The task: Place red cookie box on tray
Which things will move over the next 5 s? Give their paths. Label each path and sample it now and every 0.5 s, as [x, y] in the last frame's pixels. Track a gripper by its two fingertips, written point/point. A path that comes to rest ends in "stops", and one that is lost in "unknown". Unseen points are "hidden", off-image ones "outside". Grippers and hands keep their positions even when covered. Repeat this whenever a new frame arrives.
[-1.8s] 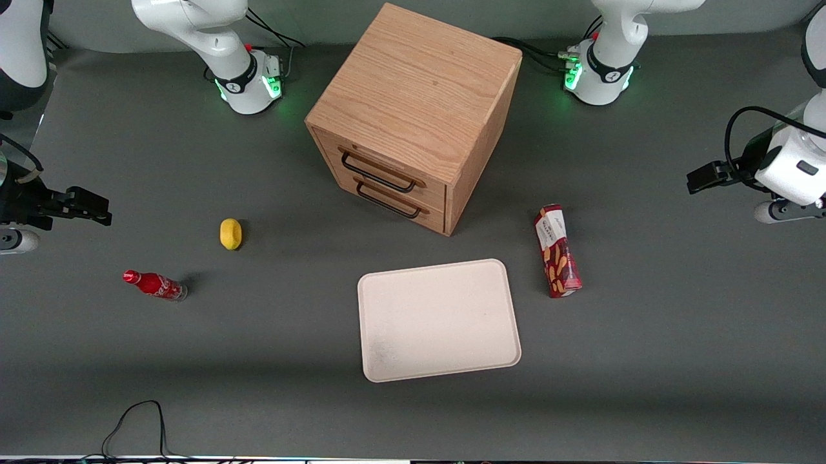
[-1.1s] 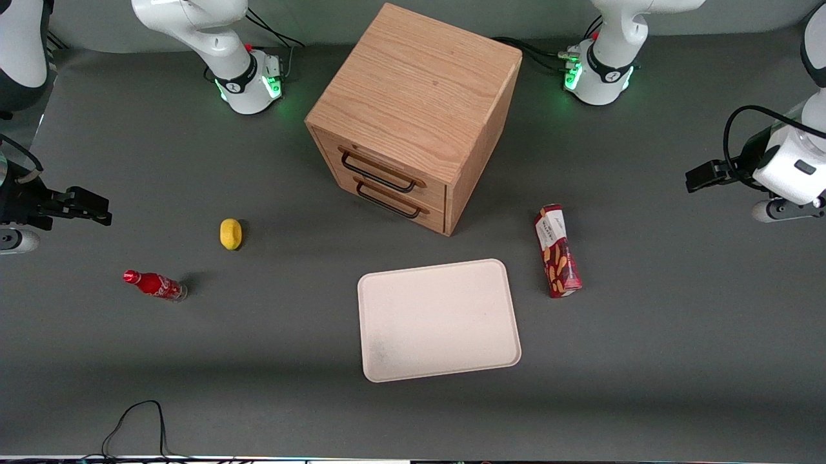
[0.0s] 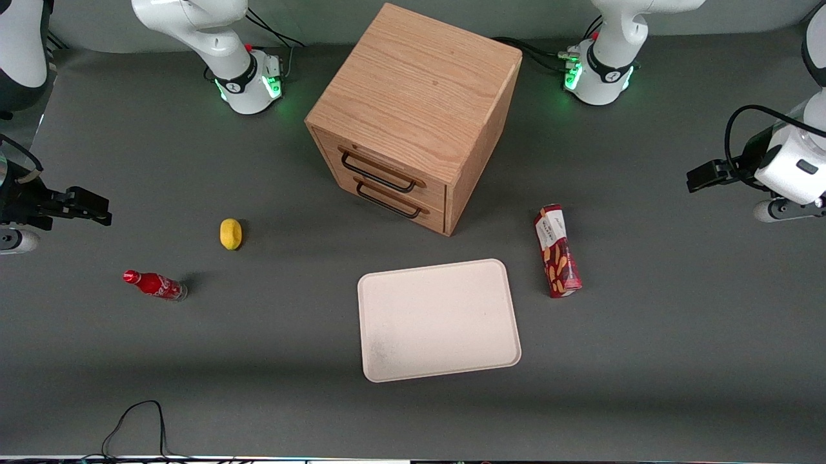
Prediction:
red cookie box: [558, 250] [558, 250] [558, 250] [558, 250] [558, 250] [558, 250] [558, 250] [558, 250] [562, 248] [569, 245] [584, 238]
gripper: [692, 187]/[743, 179] [688, 186]/[739, 178] [623, 192]/[674, 181] [600, 202]/[649, 192] [567, 235]/[611, 228] [551, 251]/[589, 246] [544, 251]/[579, 247] [542, 252]/[576, 248] [554, 253]/[570, 252] [561, 253]/[563, 253] [585, 241]/[587, 241]

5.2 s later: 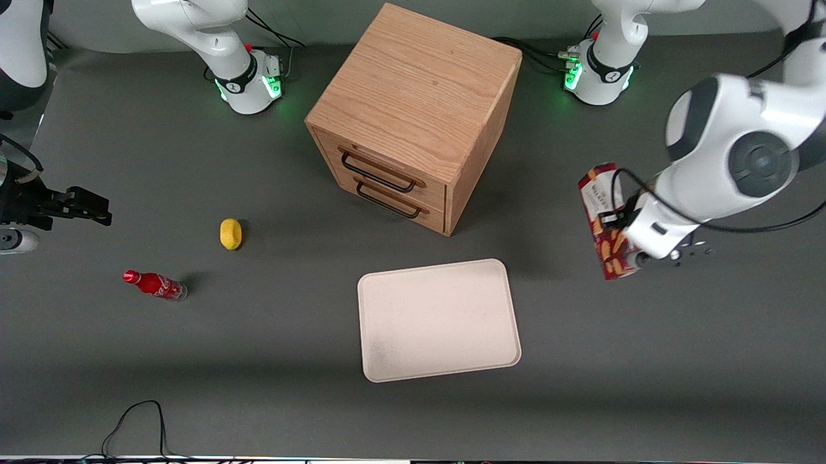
red cookie box: [610, 222] [633, 201] [572, 222] [494, 250] [497, 273] [499, 295] stops
gripper: [614, 224]/[616, 224] [641, 203]/[642, 203] [574, 228]/[575, 227] [498, 254]/[500, 254] [499, 282]/[500, 281] [500, 301]/[501, 300] [498, 303]/[500, 302] [500, 304]/[502, 303] [487, 306]/[517, 301] [507, 296]/[547, 289] [561, 252]/[607, 242]

